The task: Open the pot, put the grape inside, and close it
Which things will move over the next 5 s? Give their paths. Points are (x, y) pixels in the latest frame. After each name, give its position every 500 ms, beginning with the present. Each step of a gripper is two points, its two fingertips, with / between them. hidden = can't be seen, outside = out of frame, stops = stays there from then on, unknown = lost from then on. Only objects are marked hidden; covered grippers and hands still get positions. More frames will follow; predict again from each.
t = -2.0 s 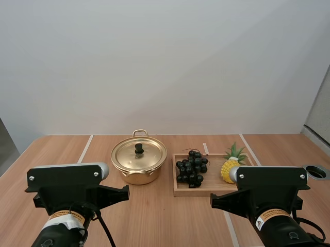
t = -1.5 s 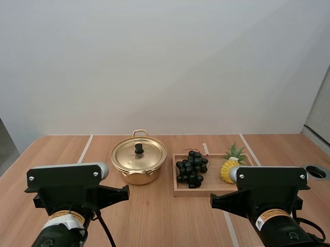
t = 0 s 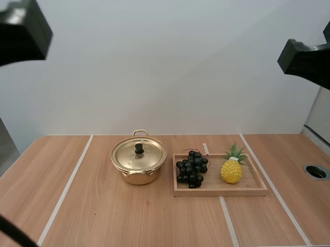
robot's left gripper: outside outside (74, 40)/(75, 40) (88, 60)/(95, 62) (98, 65)/(128, 76) (118, 84)/(142, 95) (125, 106)/(147, 115) (128, 126)/(147, 134) (134, 133)/(150, 141) (134, 139)/(150, 149) (133, 143)/(149, 152)
robot's right gripper: outside (304, 16)/(304, 16) (259, 34)/(259, 34) (253, 42)/(253, 42) (235, 55)/(270, 44) (232, 50)/(268, 41) (231, 50)/(267, 41) (231, 54)/(266, 45) stops

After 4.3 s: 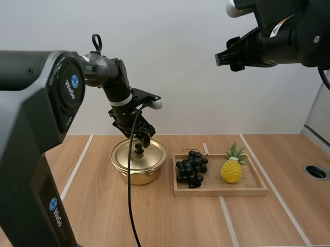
gold pot lid with black knob: (139, 153) (139, 153) (139, 153) (139, 153) (137, 126) (126, 41) hidden hidden hidden hidden hidden
robot's left gripper: (132, 137)/(148, 146) (133, 142)/(149, 151) (133, 144)/(149, 153) (137, 149)/(143, 152) (136, 127)/(142, 130) (120, 30)/(130, 37) outside outside outside outside outside
robot's right gripper: (231, 55)/(266, 45) (231, 55)/(266, 45) (231, 55)/(266, 45) (231, 55)/(266, 45) (231, 55)/(266, 45) (226, 64)/(260, 58) (204, 109)/(232, 107) (184, 137)/(209, 141) (184, 154)/(207, 158) (185, 160)/(207, 164) (180, 166)/(201, 169)

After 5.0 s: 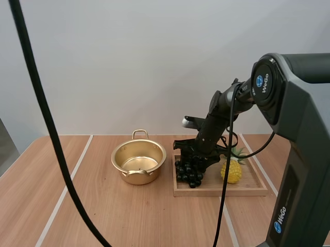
bunch of dark grapes: (191, 169) (191, 169) (191, 167) (190, 155) (188, 115) (197, 70) (193, 54) (178, 61) (150, 82) (137, 99) (138, 119)
robot's right gripper: (180, 166)/(201, 169) (181, 167)/(202, 170) (185, 168)/(199, 169) (186, 148)/(198, 149) (193, 112)/(200, 112) (206, 41)/(212, 41) (200, 29)/(203, 28) (178, 35)/(180, 35) (139, 58)/(141, 58) (135, 76)/(137, 75) (137, 105)/(138, 105)

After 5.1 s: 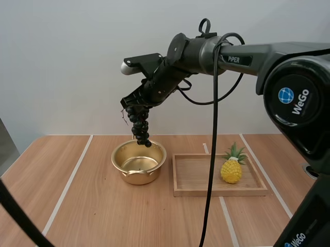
bunch of dark grapes: (139, 123) (144, 142) (147, 156) (145, 158) (143, 160) (140, 160) (138, 160) (135, 160) stops
robot's right gripper: (137, 109)/(139, 109) (143, 132)/(144, 132) (146, 150)/(147, 149) (140, 157)/(141, 156) (141, 159)/(142, 159) (134, 161)/(143, 157) (127, 145)/(146, 137) (135, 101)/(158, 92) (179, 51)/(209, 43) outside outside

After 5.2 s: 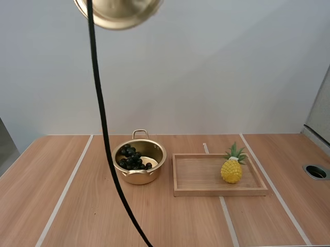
gold pot lid with black knob: (118, 0) (131, 55) (144, 109) (145, 133) (142, 147) (140, 153) stops
robot's left gripper: outside (137, 61)/(145, 65) (143, 109)/(150, 111) (144, 131)/(151, 134) (140, 141)/(147, 143) (139, 148)/(145, 151) (136, 150)/(142, 153) (135, 150)/(142, 154) (128, 150)/(144, 158) (126, 93)/(145, 103) outside/(131, 1)

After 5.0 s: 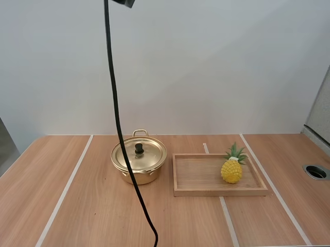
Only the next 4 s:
robot's left gripper: outside/(131, 1) outside outside outside (23, 48)/(23, 48) (68, 107)/(68, 107) (91, 160)/(91, 160) (92, 177)/(92, 177) (92, 177)/(92, 177)
robot's right gripper: outside outside outside outside (299, 41)/(299, 41) (261, 110)/(261, 110) (242, 165)/(242, 165) (239, 183)/(239, 183) (239, 183)/(239, 183)

